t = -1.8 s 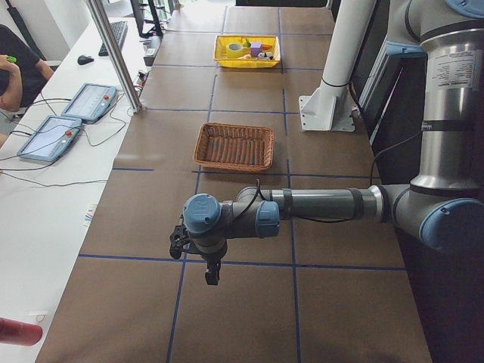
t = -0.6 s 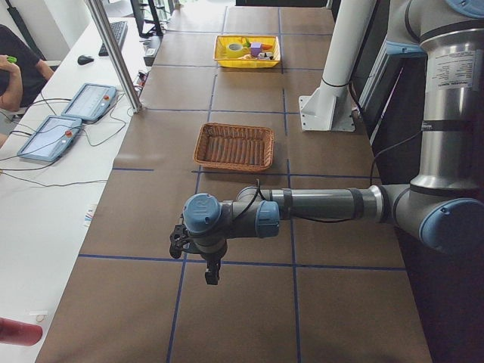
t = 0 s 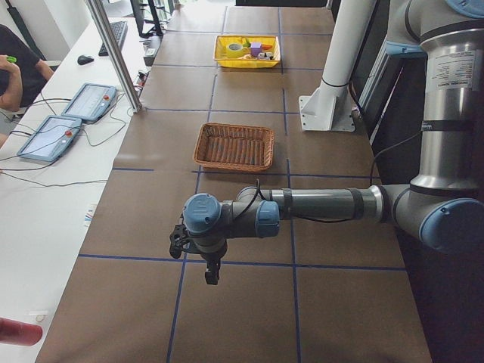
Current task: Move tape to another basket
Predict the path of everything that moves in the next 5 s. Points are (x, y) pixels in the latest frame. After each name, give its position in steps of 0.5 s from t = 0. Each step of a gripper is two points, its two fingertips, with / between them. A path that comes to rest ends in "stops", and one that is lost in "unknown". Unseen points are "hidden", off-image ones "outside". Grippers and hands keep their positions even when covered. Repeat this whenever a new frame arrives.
yellow tape roll: (235, 51) (235, 51) (235, 51) (235, 51) (235, 51) (235, 51) (235, 51) (234, 51) (231, 49) (226, 45) (224, 46)
robot's left gripper: (217, 278)/(221, 249) (217, 277)/(221, 248) (216, 276)/(220, 247) (216, 273)/(220, 244) (216, 271)/(220, 243) (215, 269)/(219, 241) (215, 268)/(219, 240) (215, 268)/(219, 240) (215, 264)/(219, 236) (213, 258)/(217, 230) (205, 229)/(212, 204)
robot's right gripper: (246, 3)/outside outside (235, 7)/(235, 3) (233, 24)/(233, 19) (232, 39)/(232, 33) (235, 46)/(234, 40) (234, 50)/(234, 43) (234, 50)/(234, 47) (232, 46)/(232, 45) (226, 39)/(226, 38) (223, 45)/(224, 45)

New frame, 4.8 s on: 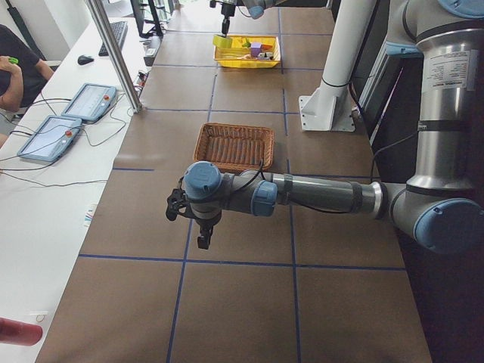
yellow tape roll: (222, 42) (228, 53) (235, 58) (243, 57) (252, 56) (263, 56) (269, 55) (270, 56) stops
robot's left gripper: (208, 244)/(214, 217) (209, 198)/(214, 175) (220, 151)/(220, 129) (234, 114)/(228, 93) (250, 78)/(240, 60) (259, 68)/(249, 51) (264, 62)/(253, 45) (269, 59)/(258, 42) stops
robot's right gripper: (223, 41)/(224, 41) (227, 55)/(228, 55) (236, 63)/(237, 65) (241, 62)/(242, 64) (256, 61)/(257, 64) (267, 61)/(268, 63) (269, 61)/(270, 64) (270, 62)/(270, 64) stops

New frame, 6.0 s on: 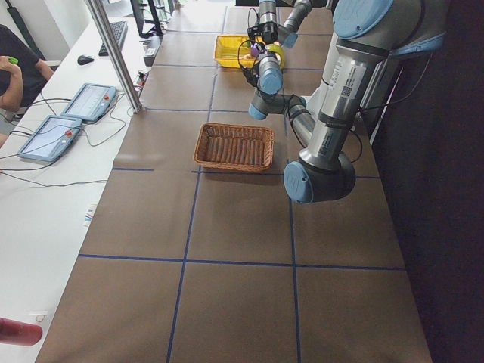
yellow tape roll: (273, 56) (266, 60) (258, 69) (250, 89) (241, 108) (234, 126) (234, 136) (235, 147) (235, 150) stops
robot's left gripper: (267, 50)/(264, 46) (264, 49)/(262, 45) (248, 65)/(246, 61) (239, 84)/(236, 80) (234, 101)/(232, 97) (233, 120)/(232, 116) (237, 135)/(237, 132) (236, 142)/(236, 138) (236, 143)/(236, 131) (238, 137)/(242, 123) (226, 151)/(233, 135)
robot's right gripper: (270, 55)/(273, 66) (270, 53)/(273, 64) (268, 52)/(271, 63) (247, 44)/(251, 55) (229, 47)/(232, 51) (224, 50)/(225, 48) (225, 40)/(224, 34) (228, 35)/(226, 29) (230, 33)/(227, 26) (235, 24)/(231, 18) (239, 9)/(235, 3)

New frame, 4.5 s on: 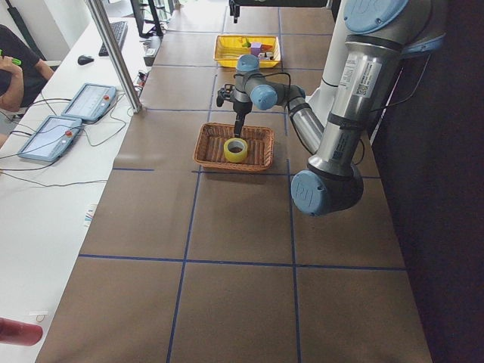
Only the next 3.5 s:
robot's left gripper: (237, 137)/(242, 123) (225, 153)/(232, 137) (206, 189)/(215, 170) (197, 240)/(205, 216) (207, 266)/(214, 239) (210, 272)/(216, 245) stops
robot's right gripper: (235, 23)/(231, 17) (239, 8)/(235, 2) (246, 0)/outside (246, 1)/outside (243, 1)/outside stops

